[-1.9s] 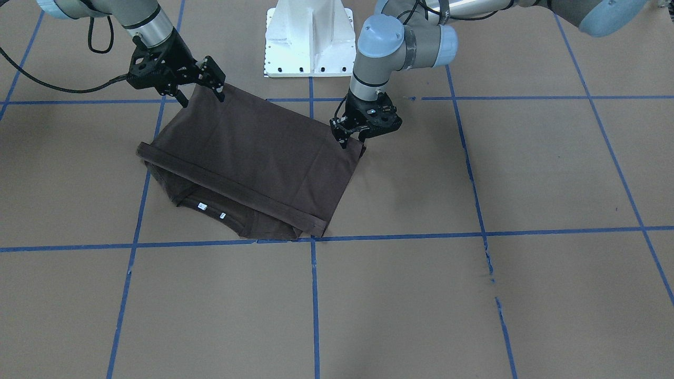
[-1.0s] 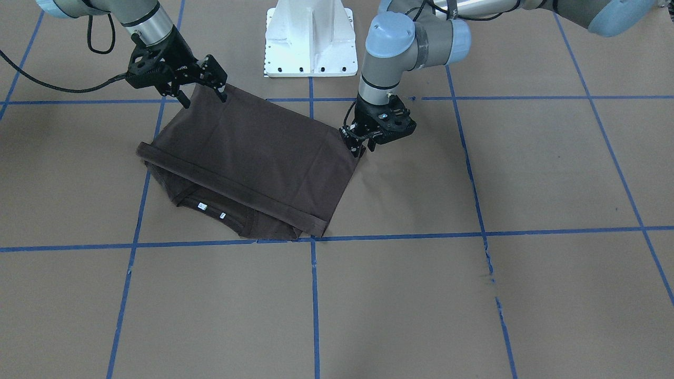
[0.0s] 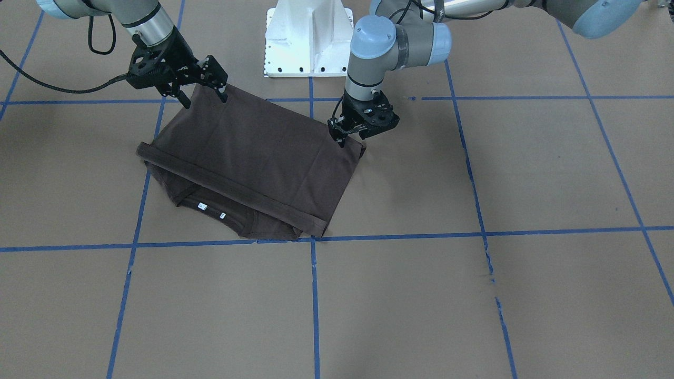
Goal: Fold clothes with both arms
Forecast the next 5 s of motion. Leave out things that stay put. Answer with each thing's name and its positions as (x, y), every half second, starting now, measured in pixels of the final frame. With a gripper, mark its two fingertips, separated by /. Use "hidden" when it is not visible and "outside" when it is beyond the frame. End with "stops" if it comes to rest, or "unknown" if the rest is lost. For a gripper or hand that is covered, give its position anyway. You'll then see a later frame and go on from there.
dark brown t-shirt: (251, 171) (256, 172) (262, 172) (295, 201) (315, 227) (319, 236) stops
robot's left gripper: (364, 137)/(338, 146) (351, 143)/(350, 143) (367, 164)/(366, 164) (396, 232)/(396, 232) (389, 299)/(389, 299) (401, 313)/(379, 316) (412, 293)/(371, 299) (425, 243)/(383, 246) (436, 226)/(394, 227) stops
robot's right gripper: (225, 101)/(191, 107) (225, 101)/(191, 107) (223, 102)/(189, 108) (222, 103)/(188, 108) (220, 105)/(186, 110) (220, 107)/(186, 112) (229, 120)/(194, 122) (266, 131)/(230, 130) (290, 144)/(255, 142) (292, 147)/(258, 146) (286, 147)/(252, 145)

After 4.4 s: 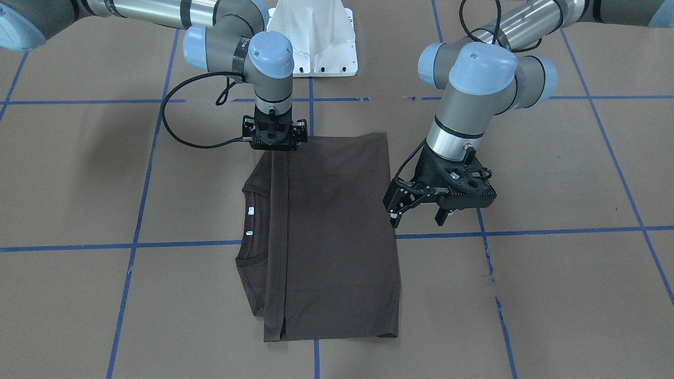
robot's left gripper: (436, 224)/(394, 225) (435, 223)/(393, 224) (434, 223)/(392, 224) (431, 222)/(390, 223) (427, 220)/(386, 221) stops
robot's right gripper: (293, 148)/(259, 146) (287, 147)/(253, 145) (280, 147)/(246, 145) (272, 150)/(237, 146) (262, 152)/(227, 149) (248, 151)/(212, 148) (261, 154)/(224, 154) (278, 178)/(241, 179) (274, 179)/(237, 180) (266, 180)/(230, 180) (249, 185)/(212, 184)

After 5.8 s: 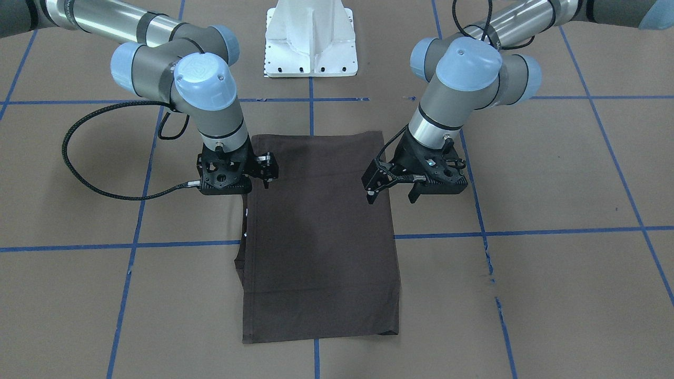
robot's left gripper: (409, 202)/(370, 201) (384, 141)/(353, 146) (381, 126)/(354, 137) (387, 136)/(362, 147) (385, 139)/(365, 148) (378, 142)/(373, 145) (380, 142)/(373, 145) (392, 134)/(367, 146) (390, 136)/(369, 147) (382, 141)/(374, 145) (377, 141)/(376, 141)
robot's right gripper: (264, 185)/(224, 187) (269, 162)/(229, 166) (269, 153)/(228, 158) (269, 153)/(229, 157) (269, 153)/(228, 158) (268, 154)/(227, 158) (267, 155)/(227, 159) (266, 155)/(226, 159) stops

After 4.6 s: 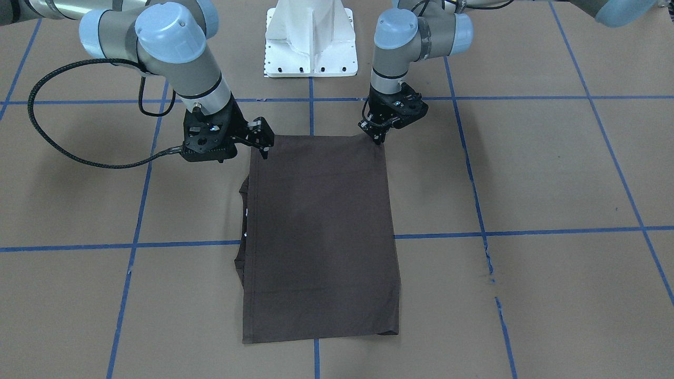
dark brown t-shirt: (318, 237) (318, 236) (318, 235) (319, 234) (320, 233) (320, 233) (320, 233) (320, 232) (319, 230) (318, 226) (315, 210)
robot's left gripper: (381, 142)/(375, 145) (376, 140)/(376, 140) (379, 132)/(378, 132) (379, 132)/(379, 132) (379, 132)/(379, 132) (379, 131)/(379, 132) (378, 131)/(378, 131) (378, 131)/(378, 131) (377, 130)/(377, 130) (377, 130)/(376, 131) (372, 121)/(372, 121)
robot's right gripper: (264, 156)/(224, 160) (261, 157)/(222, 160) (266, 151)/(229, 149) (279, 144)/(247, 135) (288, 154)/(259, 140) (287, 154)/(259, 139) (284, 153)/(256, 138) (282, 152)/(259, 139) (280, 150)/(266, 142) (278, 146)/(276, 145) (275, 137)/(274, 136)

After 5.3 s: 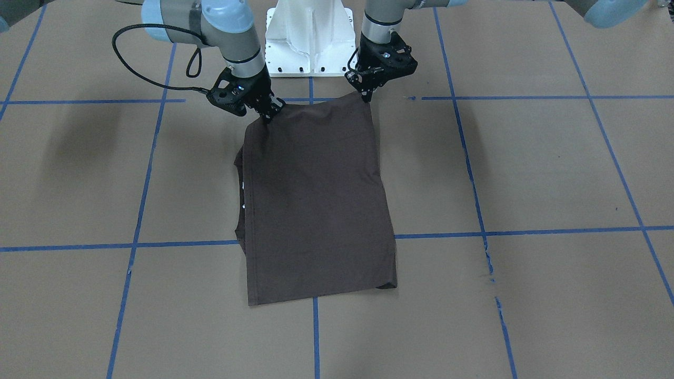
dark brown t-shirt: (314, 202) (313, 195) (311, 187) (312, 194) (314, 216) (315, 231) stops
robot's left gripper: (366, 101)/(365, 101) (360, 74)/(359, 74) (362, 100)/(361, 100) (377, 162)/(377, 163) (389, 239)/(388, 240) (438, 267)/(408, 276) (476, 245)/(434, 248) (579, 202)/(533, 196) outside/(654, 152) outside outside
robot's right gripper: (268, 120)/(267, 119) (267, 97)/(266, 96) (260, 130)/(259, 129) (265, 183)/(264, 183) (271, 249)/(264, 245) (255, 287)/(221, 270) (181, 300)/(141, 285) (18, 267)/outside outside outside outside

